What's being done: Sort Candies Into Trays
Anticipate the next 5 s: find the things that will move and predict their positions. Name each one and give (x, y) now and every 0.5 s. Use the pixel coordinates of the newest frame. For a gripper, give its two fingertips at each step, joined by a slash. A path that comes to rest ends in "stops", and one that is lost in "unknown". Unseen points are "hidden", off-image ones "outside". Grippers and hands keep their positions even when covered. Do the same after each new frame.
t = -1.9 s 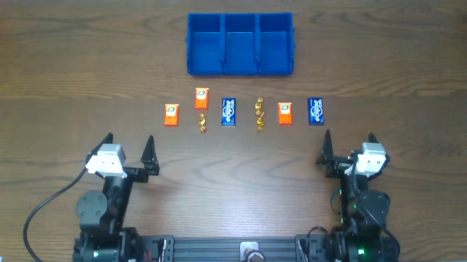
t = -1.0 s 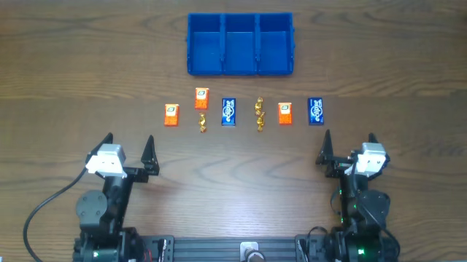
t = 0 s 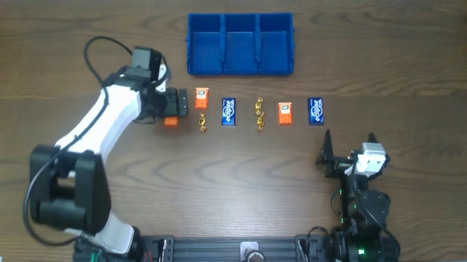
orange Tic Tac box: (171, 115) (171, 115) (180, 90) (195, 48) (204, 32) (206, 47) hidden hidden hidden hidden hidden
robot's left gripper: (159, 103)/(191, 102) (160, 110)/(188, 110) (170, 107)/(182, 107) (194, 48)/(206, 48) (206, 28)/(217, 29) (193, 26)/(225, 27) (190, 55)/(226, 56) (192, 91)/(221, 92) (198, 95)/(223, 96) (202, 97)/(214, 98) (210, 47)/(222, 47)

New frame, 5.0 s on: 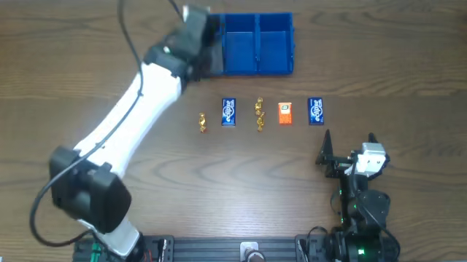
orange Tic Tac box: (285, 114) (285, 114) (285, 114) (285, 114) (285, 114) (285, 114) (285, 114) hidden (206, 55) stops
robot's left gripper: (210, 47)/(222, 47) (203, 38)/(213, 37) (193, 32)/(226, 32) (274, 94)/(304, 94) (279, 105)/(306, 105) (285, 111)/(301, 111) (284, 93)/(296, 94) (204, 23)/(216, 22) (199, 33)/(220, 33) outside (79, 102)/(124, 101)

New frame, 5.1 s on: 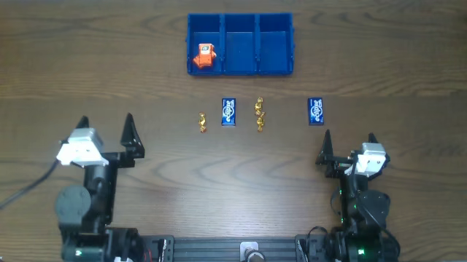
blue Eclipse mint pack: (315, 111) (315, 111) (315, 111) (315, 111) (315, 111) (315, 111) (312, 106) (298, 83) hidden hidden hidden
robot's left gripper: (90, 110)/(134, 112) (119, 130)/(154, 134) stops
robot's right gripper: (331, 129)/(370, 133) (330, 129)/(370, 133) (331, 129)/(370, 133) (333, 91)/(377, 92) (304, 89)/(338, 90) (299, 105)/(331, 106) (311, 109)/(320, 109) (275, 34)/(286, 34) (235, 25)/(245, 24) (234, 31)/(244, 30) (219, 22)/(255, 20)

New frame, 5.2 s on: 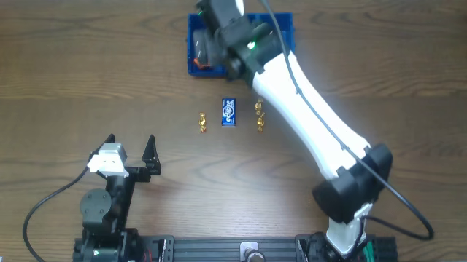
blue Eclipse mint pack: (228, 112) (228, 112) (228, 112) (229, 112) hidden hidden (248, 56) stops
robot's right gripper: (205, 45)/(245, 39) (210, 105)/(243, 104) (217, 108)/(241, 110) (227, 104)/(234, 104) (236, 4)/(246, 4) (231, 27)/(247, 25) (194, 49)/(227, 41) (191, 115)/(219, 111) (193, 121)/(207, 119) (196, 120)/(202, 119) (206, 95)/(211, 95)

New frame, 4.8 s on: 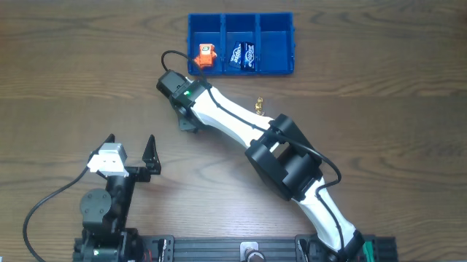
robot's right gripper: (197, 119)/(202, 119) (252, 12)/(259, 12) (278, 19)/(283, 19) (266, 19)/(290, 21) (249, 67)/(277, 67) (248, 115)/(271, 116) (254, 121)/(265, 121) (259, 121)/(264, 122) outside (276, 15)/(282, 15) (268, 22)/(291, 21)

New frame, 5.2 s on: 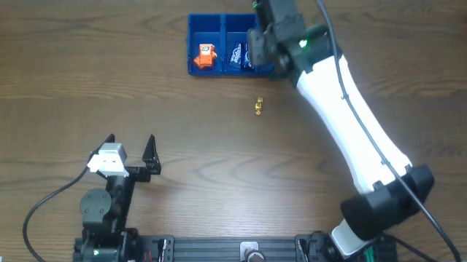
gold-wrapped candy: (258, 106) hidden hidden hidden hidden hidden (271, 62) stops
robot's right gripper: (255, 39)/(281, 37) (246, 99)/(267, 99) (250, 104)/(264, 104) (256, 104)/(261, 104) outside (273, 24)/(284, 24) (298, 5)/(343, 4) (355, 109)/(403, 116) (335, 125)/(379, 127) (325, 130)/(365, 131) (325, 131)/(365, 131)

